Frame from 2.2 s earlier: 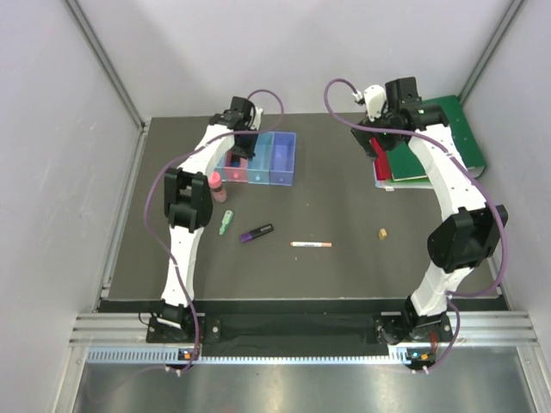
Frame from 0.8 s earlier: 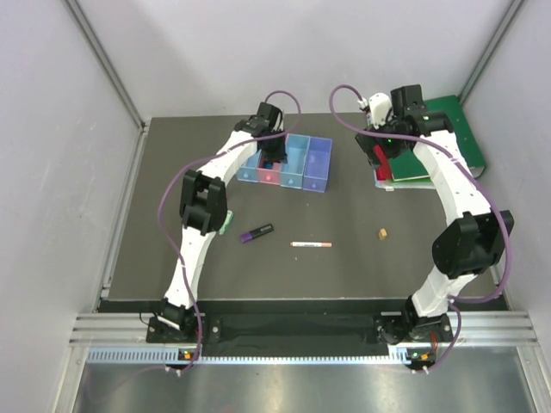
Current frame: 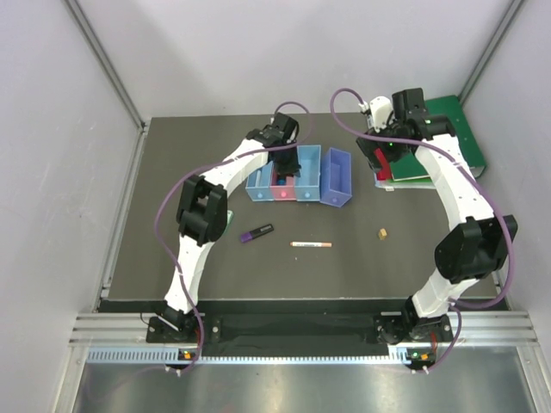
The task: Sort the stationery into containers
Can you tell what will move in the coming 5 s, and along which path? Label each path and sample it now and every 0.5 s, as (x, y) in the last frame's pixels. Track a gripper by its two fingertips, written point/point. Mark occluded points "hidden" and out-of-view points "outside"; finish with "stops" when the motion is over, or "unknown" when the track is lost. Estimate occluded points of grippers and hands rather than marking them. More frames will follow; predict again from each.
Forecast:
black highlighter with purple cap: (257, 233) (257, 233) (257, 233) (257, 233) (257, 233) (257, 233) (257, 233) (257, 233) hidden (272, 178) (274, 180)
robot's left gripper: (295, 176)/(298, 175) (290, 183)/(292, 183) (282, 186)/(298, 183) (288, 166)/(305, 165) (247, 185)/(267, 201) (243, 217)/(258, 235) (247, 229)/(258, 243) (251, 232)/(256, 238) (257, 206)/(262, 212) (266, 175)/(274, 178) (270, 176)/(277, 178)
robot's right gripper: (373, 166)/(399, 148) (373, 167)/(399, 149) (372, 170)/(399, 152) (373, 171)/(399, 153) (376, 177)/(399, 151) (375, 180)/(397, 153) (372, 183)/(395, 156) (369, 216)/(383, 187) (368, 222)/(381, 194) stops

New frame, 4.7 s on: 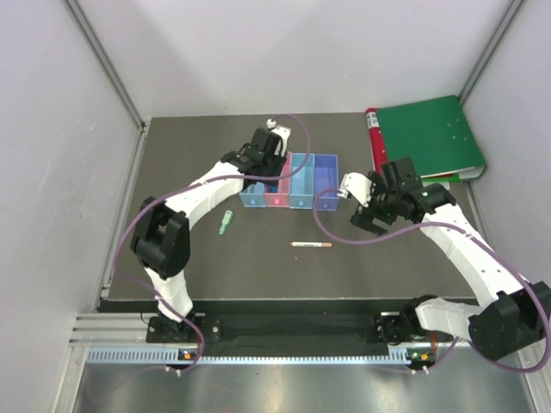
black highlighter with purple cap: (272, 178) (276, 181) (282, 183) hidden (283, 183) stops
robot's left gripper: (269, 176)/(277, 178) (272, 178)/(279, 180) (269, 175)/(285, 179) (279, 167)/(290, 176) (298, 216)/(303, 233) (300, 228)/(302, 246) (304, 236)/(304, 249) (304, 243)/(304, 243) (294, 223)/(294, 223) (271, 190)/(271, 191) (251, 174)/(251, 174)
robot's right gripper: (370, 227)/(381, 196) (363, 225)/(373, 194) (363, 225)/(374, 195) (375, 209)/(397, 183) (380, 217)/(404, 199) (377, 225)/(400, 209) (377, 226)/(400, 210) (376, 229)/(399, 213) (376, 231)/(395, 220) (378, 234)/(390, 226) (383, 232)/(385, 231)

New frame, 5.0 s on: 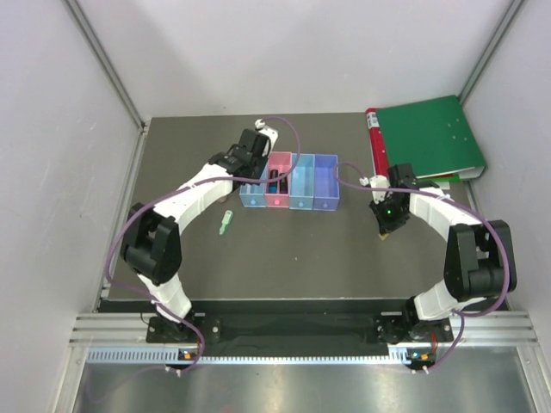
small tan eraser: (382, 233) (382, 233) (383, 215) hidden (346, 161) (336, 169) (330, 181) stops
robot's left gripper: (251, 175)/(251, 175) (251, 171)/(251, 171) (249, 171)/(257, 173) (238, 169)/(262, 180) (218, 208)/(238, 223) (215, 218)/(234, 233) (218, 220)/(235, 234) (220, 215)/(236, 226) (225, 214)/(236, 220) (226, 212)/(236, 217) (222, 217)/(232, 222)
robot's right gripper: (383, 232)/(385, 231) (383, 231)/(384, 230) (383, 213)/(385, 212) (379, 167)/(381, 165) (351, 158)/(353, 156) (334, 166)/(336, 165) (328, 174)/(335, 167) (325, 174)/(340, 159) (331, 158)/(348, 140) (337, 152)/(356, 133) (340, 151)/(360, 131)

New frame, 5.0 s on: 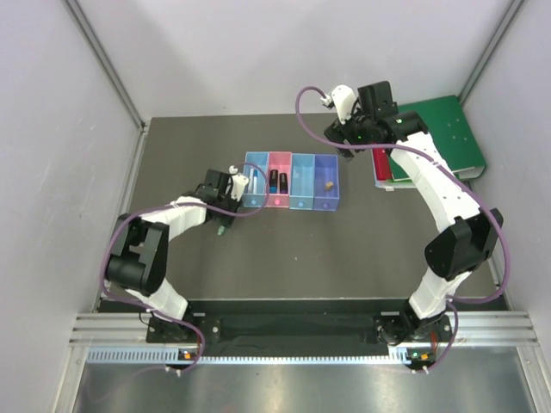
small light green highlighter: (224, 224) (220, 219) (220, 219) (221, 220) (221, 222) (219, 222) (218, 227) (217, 232) (221, 221) (241, 200) (277, 183)
robot's left gripper: (222, 218)/(231, 223) (224, 217)/(224, 217) (223, 217)/(224, 217) (222, 217)/(227, 220) (220, 216)/(227, 220) (222, 217)/(225, 219) (220, 220)/(225, 223) (218, 229)/(223, 231) (223, 212)/(228, 214) (245, 187)/(250, 189) (282, 172)/(287, 173)
robot's right gripper: (340, 151)/(360, 131) (341, 151)/(361, 131) (343, 150)/(364, 129) (344, 150)/(364, 129) (344, 150)/(364, 129) (344, 150)/(364, 129) (344, 150)/(365, 129) (344, 150)/(365, 129) (351, 145)/(374, 125) (372, 141)/(399, 127) (381, 143)/(409, 131)

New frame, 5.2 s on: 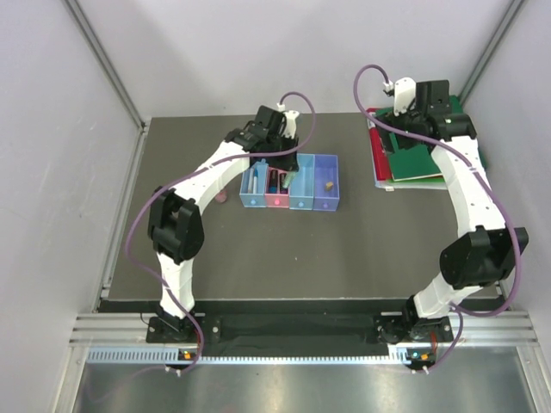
small light green highlighter: (289, 177) (314, 176) (319, 174) (322, 176) (323, 183) stops
pink-capped bottle: (216, 187) (216, 187) (216, 187) (216, 187) (216, 187) (216, 187) (216, 187) (216, 187) (218, 181) (237, 160) (285, 148)
robot's left gripper: (292, 168)/(297, 169) (314, 166)/(319, 167) (321, 164)/(325, 165) (320, 163)/(328, 164) (312, 153)/(328, 156) (229, 147)/(256, 163) (197, 172)/(223, 186) (203, 178)/(225, 188) (208, 179)/(220, 185) (219, 144)/(232, 149) (281, 138)/(292, 147)
robot's right gripper: (384, 146)/(412, 134) (391, 151)/(420, 139) (395, 153)/(424, 143) (395, 154)/(424, 143) (398, 152)/(428, 140) (394, 154)/(426, 141) (397, 157)/(429, 141) (396, 159)/(429, 144) (395, 162)/(427, 147) (394, 167)/(426, 152) (398, 167)/(431, 152)

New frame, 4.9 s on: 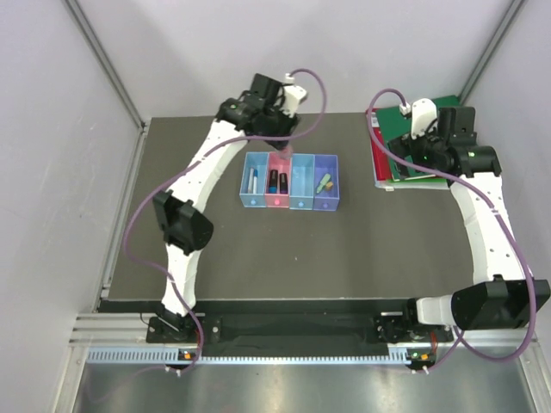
pink-capped bottle: (283, 146) (295, 162) (300, 173) (303, 177) stops
robot's left gripper: (273, 135)/(284, 144) (296, 156)/(305, 166) (295, 162)/(303, 173) (300, 169)/(308, 179) (299, 164)/(313, 182) (301, 151)/(318, 171) (235, 135)/(264, 154) (165, 169)/(201, 176) stops
robot's right gripper: (397, 166)/(430, 151) (403, 175)/(436, 161) (403, 175)/(436, 161) (403, 175)/(436, 161) (402, 176)/(435, 162) (401, 177)/(434, 163) (396, 177)/(428, 162) (392, 189)/(422, 172) (388, 194)/(416, 176) stops

